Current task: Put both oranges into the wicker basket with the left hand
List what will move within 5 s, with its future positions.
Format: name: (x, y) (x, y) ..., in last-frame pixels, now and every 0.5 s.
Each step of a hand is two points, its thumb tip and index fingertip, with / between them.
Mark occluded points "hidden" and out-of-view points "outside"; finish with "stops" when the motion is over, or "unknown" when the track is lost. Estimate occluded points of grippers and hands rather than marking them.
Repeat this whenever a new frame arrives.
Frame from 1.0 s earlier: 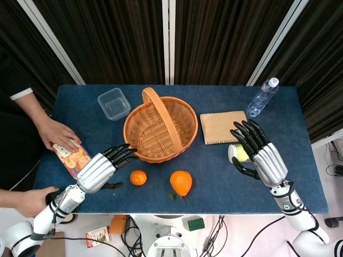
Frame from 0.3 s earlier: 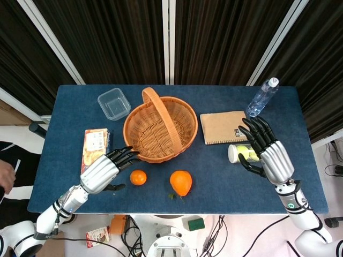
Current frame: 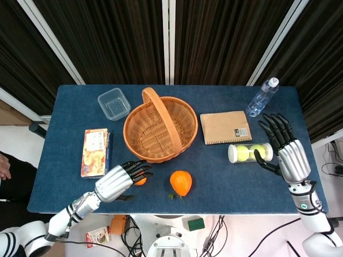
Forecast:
large orange fruit with stem: (181, 183) (181, 183) (181, 183) (181, 183) (178, 187) (153, 176) (148, 143) (159, 128) (169, 124) (173, 127) (173, 130)
left robot hand: (133, 197)/(153, 174) (157, 199)/(178, 178) (177, 195)/(197, 179) (176, 194)/(194, 180) (172, 197)/(189, 182) (148, 186)/(164, 169) (146, 153)/(156, 135) (157, 138)/(166, 120) (167, 133)/(177, 112) (166, 137)/(179, 108) (144, 148)/(157, 119)
right robot hand: (256, 150)/(259, 122) (279, 149)/(289, 120) (296, 150)/(310, 121) (298, 150)/(313, 121) (297, 150)/(312, 120) (296, 149)/(311, 120) (297, 151)/(314, 121) (301, 150)/(320, 120) (301, 150)/(319, 120) (298, 150)/(316, 120) (296, 151)/(313, 122)

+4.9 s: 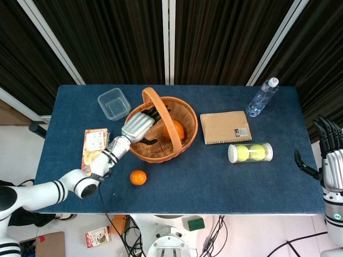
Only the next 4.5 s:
small round orange: (138, 177) (138, 177) (138, 177) (138, 177) (138, 177) (136, 179) (133, 160) (144, 139) (154, 134) (149, 127)
left robot hand: (157, 140)/(170, 110) (109, 169)/(120, 144) (120, 190)/(127, 177) (131, 186)/(140, 171) (136, 187)/(146, 172) (133, 188)/(143, 174) (131, 169)/(139, 154) (144, 148)/(150, 132) (154, 141)/(159, 117) (135, 142)/(143, 112)
right robot hand: (296, 150)/(314, 121) (294, 153)/(310, 124) (295, 156)/(310, 127) (294, 157)/(308, 127) (295, 156)/(308, 127) (296, 156)/(310, 127) (294, 156)/(309, 127) (296, 158)/(311, 128) (298, 158)/(314, 129) (299, 159)/(316, 131)

